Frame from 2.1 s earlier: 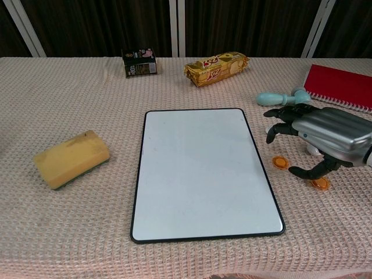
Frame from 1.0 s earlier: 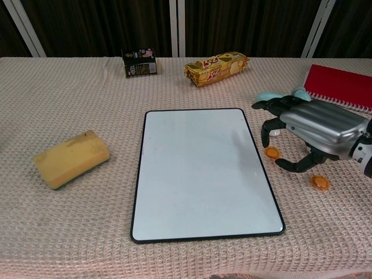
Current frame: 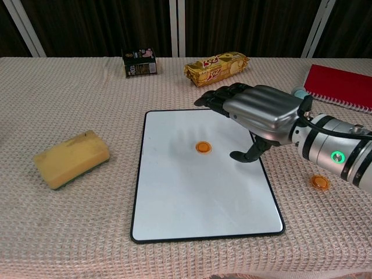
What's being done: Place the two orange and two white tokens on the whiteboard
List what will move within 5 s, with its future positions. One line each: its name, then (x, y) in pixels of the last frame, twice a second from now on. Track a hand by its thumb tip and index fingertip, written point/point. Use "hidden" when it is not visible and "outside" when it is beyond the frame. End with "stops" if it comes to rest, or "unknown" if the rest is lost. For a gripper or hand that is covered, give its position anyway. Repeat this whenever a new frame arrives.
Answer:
orange round token: (320, 183) (320, 183) (320, 183) (313, 175) (297, 155) (251, 141) (232, 144) (227, 146) (220, 147) stops
right robot hand: (231, 155)/(207, 103) (307, 173)/(279, 140) (329, 189)/(308, 166) (321, 184)/(306, 166) (303, 164)/(289, 147) (256, 150)/(245, 135) (237, 151)/(226, 138) (232, 153)/(221, 141) (225, 153)/(214, 142) (224, 152)/(213, 141) (227, 153)/(210, 129)

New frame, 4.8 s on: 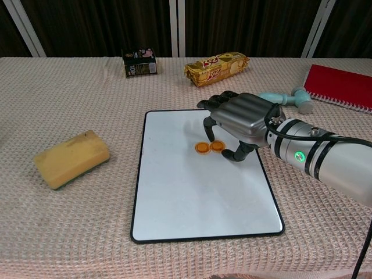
white round token: hidden hidden hidden (314, 149) (314, 149) (297, 145) (233, 160) (205, 169) stops
right robot hand: (223, 152)/(212, 141) (234, 153)/(208, 110) (296, 157)/(273, 125) (327, 160)/(308, 137) (320, 158)/(309, 142) (302, 154)/(293, 139) (240, 169)/(227, 154) (220, 170)/(188, 124) (282, 134)/(261, 104) (277, 139)/(264, 121) (275, 138)/(266, 125)

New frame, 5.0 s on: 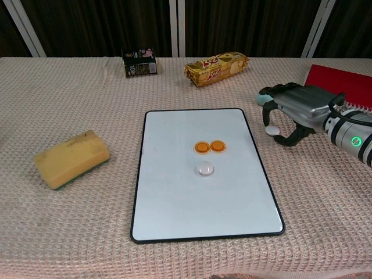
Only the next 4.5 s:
white round token: (272, 130) (250, 143) (233, 158) (226, 167) (223, 166) stops
right robot hand: (275, 138)/(266, 125) (254, 152)/(243, 138) (238, 167)/(226, 152) (230, 176)/(219, 162) (227, 174)/(215, 163) (225, 174)/(213, 163) (225, 175)/(204, 155) (227, 175)/(199, 146) (227, 174)/(197, 144) (227, 174)/(196, 142)

